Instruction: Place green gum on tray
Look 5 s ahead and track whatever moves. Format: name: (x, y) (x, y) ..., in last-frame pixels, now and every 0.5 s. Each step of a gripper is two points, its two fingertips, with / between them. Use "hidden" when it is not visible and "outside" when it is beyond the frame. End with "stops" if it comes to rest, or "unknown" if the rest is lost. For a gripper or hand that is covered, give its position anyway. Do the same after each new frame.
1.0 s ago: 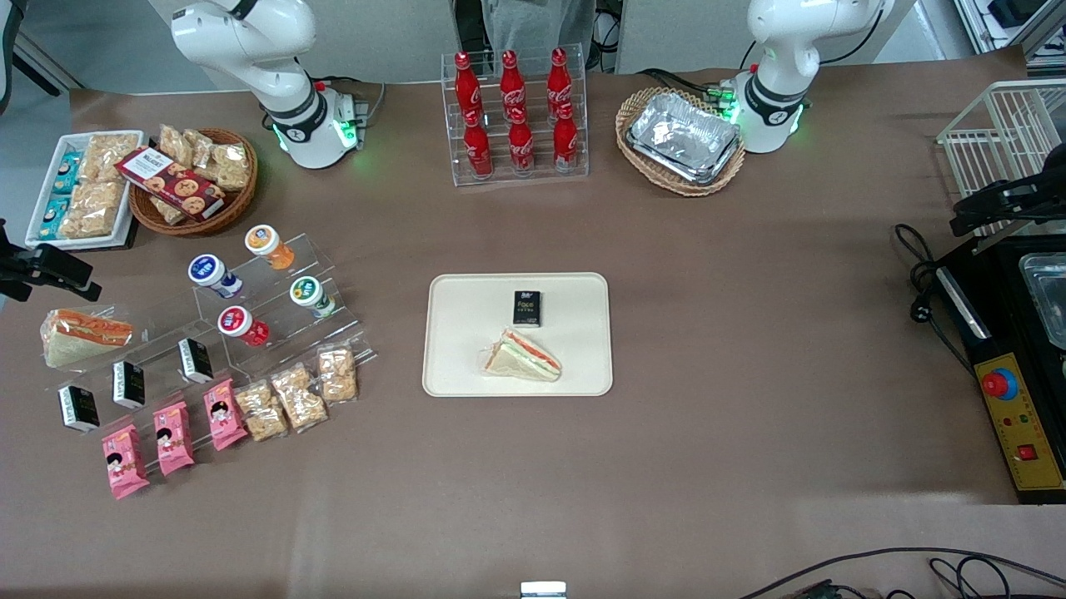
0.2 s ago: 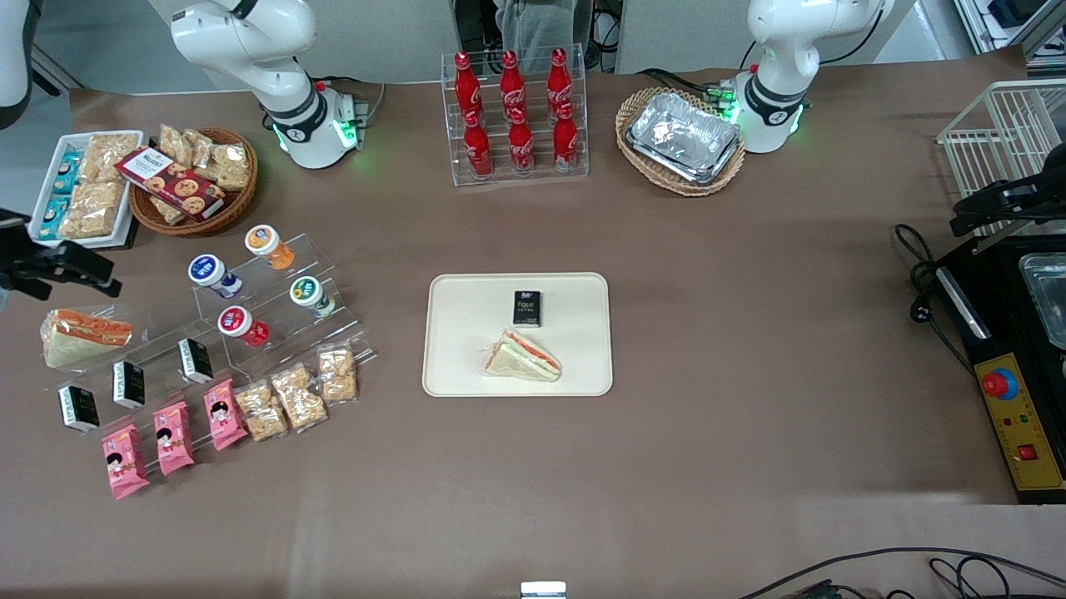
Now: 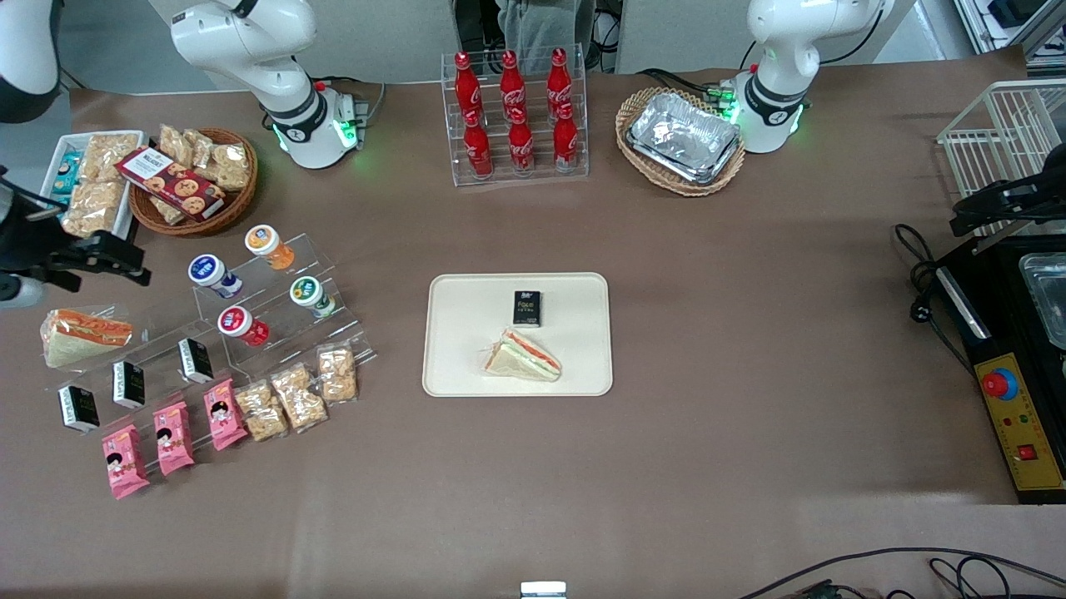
green-lidded gum bottle: (311, 296) (311, 296) (311, 296) (311, 296) (311, 296) (311, 296) (311, 296) (302, 286) (343, 254) (426, 285) hidden
gripper: (82, 286)/(145, 280) (150, 273)/(208, 268) (219, 265)/(271, 258) (267, 279)/(314, 274) (284, 289)/(329, 284) (294, 301)/(335, 297) (303, 303)/(329, 301) (286, 292)/(314, 288) (317, 250)/(349, 249) (412, 283)/(441, 283) (444, 308)/(470, 309)

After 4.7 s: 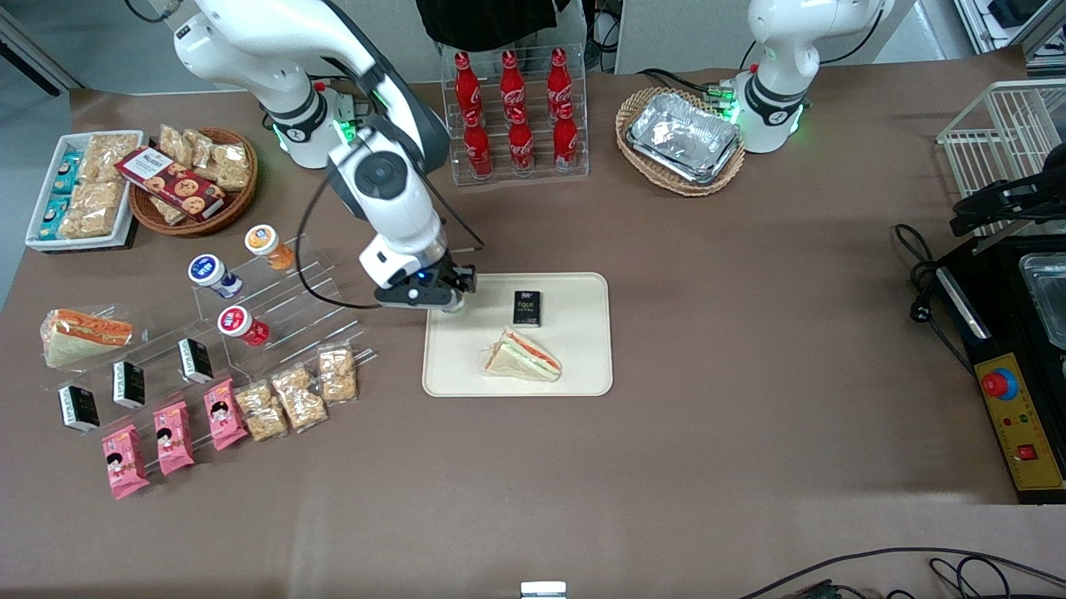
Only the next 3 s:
gripper: (436, 297)/(463, 298) (446, 312)/(471, 314) (447, 314)/(471, 316) (437, 312)/(479, 314) (368, 306)/(416, 313) (207, 269)/(267, 274) (62, 286)/(126, 283)

